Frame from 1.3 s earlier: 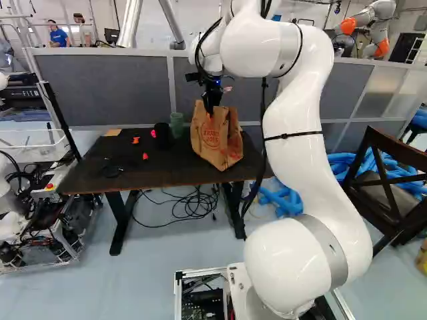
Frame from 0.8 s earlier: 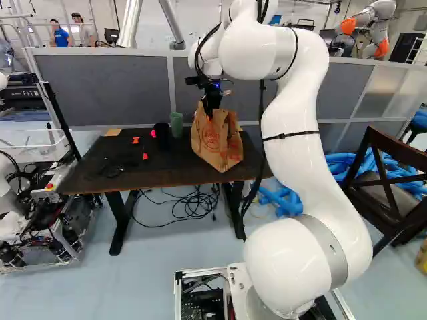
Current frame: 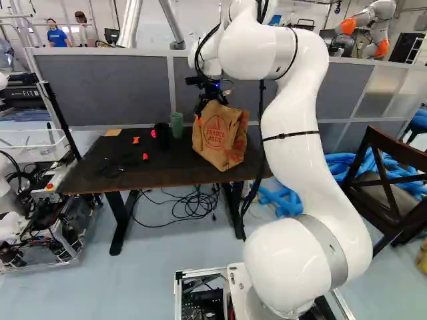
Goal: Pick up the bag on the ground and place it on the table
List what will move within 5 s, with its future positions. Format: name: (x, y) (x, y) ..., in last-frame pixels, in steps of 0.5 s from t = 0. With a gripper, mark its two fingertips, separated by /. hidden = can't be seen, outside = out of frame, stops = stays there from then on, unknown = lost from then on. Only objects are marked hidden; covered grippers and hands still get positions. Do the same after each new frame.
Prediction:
brown paper bag: (220, 135) (220, 135) (220, 135) (220, 135) (220, 135) (220, 135) (219, 132) (216, 127) (215, 122) stops
robot's right gripper: (201, 124)/(220, 118) (201, 121)/(221, 114) (202, 117)/(224, 111) (204, 113)/(227, 107) (207, 107)/(231, 101) (208, 102)/(234, 95) stops

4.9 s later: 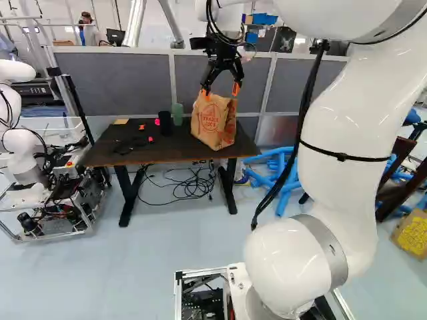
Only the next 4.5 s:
robot's right gripper: (208, 102)/(233, 96) (208, 104)/(233, 98) (208, 108)/(233, 102) (208, 114)/(233, 107) (208, 120)/(233, 113) (210, 126)/(235, 121) (213, 132)/(239, 128) (215, 136)/(242, 133) (218, 140)/(246, 138) (220, 142)/(248, 141)

